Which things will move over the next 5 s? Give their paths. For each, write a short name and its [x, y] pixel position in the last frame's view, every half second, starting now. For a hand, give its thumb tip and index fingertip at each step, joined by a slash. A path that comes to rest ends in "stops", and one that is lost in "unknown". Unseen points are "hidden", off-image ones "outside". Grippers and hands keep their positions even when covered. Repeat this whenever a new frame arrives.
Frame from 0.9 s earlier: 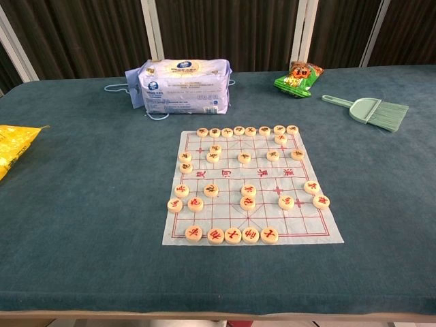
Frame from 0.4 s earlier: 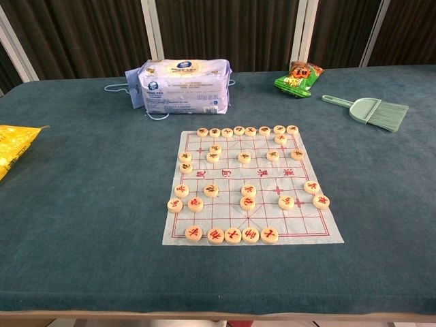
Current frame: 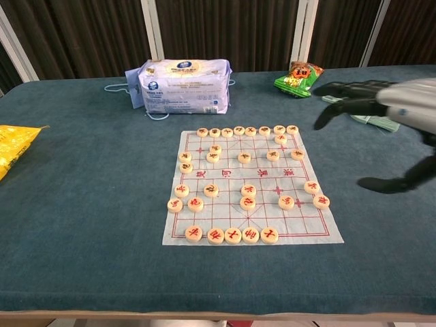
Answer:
round wooden xiangqi piece with red cannon character: [196, 204] [196, 204] [196, 204] [196, 204] [196, 205] [197, 206] [199, 190] [199, 166] [199, 174] [200, 178] [200, 178]
silver five-fingered robot hand with black fingers: [359, 182]/[316, 127] [222, 189]/[199, 154] [199, 206]/[184, 181] [203, 213]/[191, 192] [202, 214]/[193, 196] [198, 215]/[191, 199] [200, 199]/[194, 183] [198, 174]/[196, 159] [199, 181]/[196, 167] [199, 182]/[194, 167] [229, 171]/[211, 129]

